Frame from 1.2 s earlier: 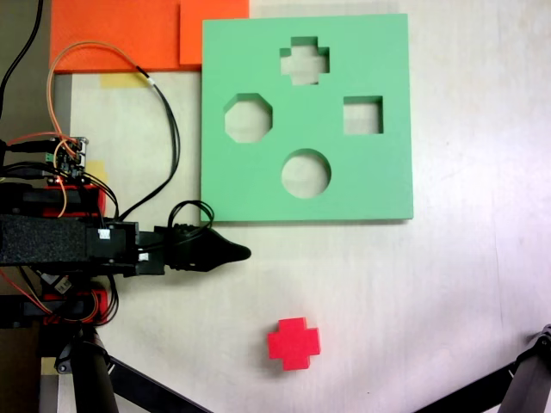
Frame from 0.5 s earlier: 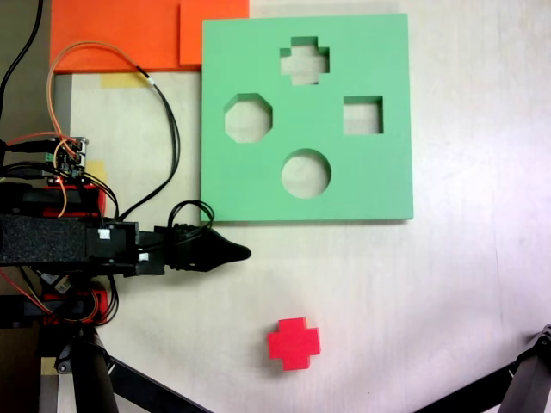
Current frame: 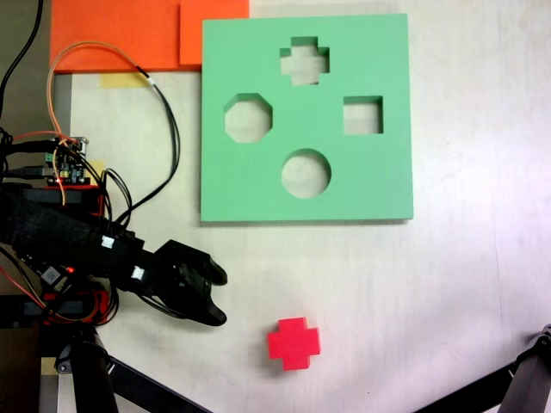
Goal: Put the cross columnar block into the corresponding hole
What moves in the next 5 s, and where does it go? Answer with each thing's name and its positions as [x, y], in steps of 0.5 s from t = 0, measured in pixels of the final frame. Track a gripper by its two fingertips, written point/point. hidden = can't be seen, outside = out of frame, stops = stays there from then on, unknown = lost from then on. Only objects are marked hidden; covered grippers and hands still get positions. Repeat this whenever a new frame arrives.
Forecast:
red cross-shaped block: [294, 344] [294, 344] [294, 344] [294, 344] [294, 344] [294, 343] [297, 332] [299, 290] [286, 165] [289, 122] [292, 79]
gripper: [237, 316]/[231, 286] [221, 323]/[214, 279] [278, 346]/[263, 291] [302, 378]/[280, 306] [301, 384]/[281, 314] [304, 374]/[287, 319] [299, 370]/[284, 319] [305, 325]/[290, 275] [293, 188]/[274, 142] [298, 111]/[275, 69] [308, 93]/[283, 51]

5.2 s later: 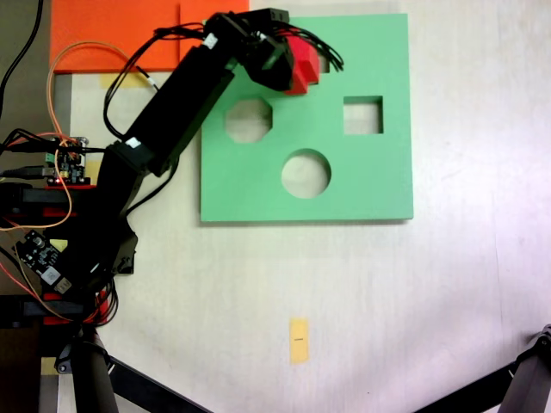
red cross-shaped block: [294, 62] [296, 44] [300, 41] [303, 49] [304, 53] stops
gripper: [316, 81]/[290, 40] [328, 61]/[302, 21] [334, 61]/[308, 20] [340, 72]/[314, 31] [334, 76]/[309, 37] [336, 81]/[309, 39] [341, 80]/[291, 14] [226, 178]/[200, 141] [252, 262]/[218, 239] [260, 254]/[243, 246] [254, 245]/[231, 240]

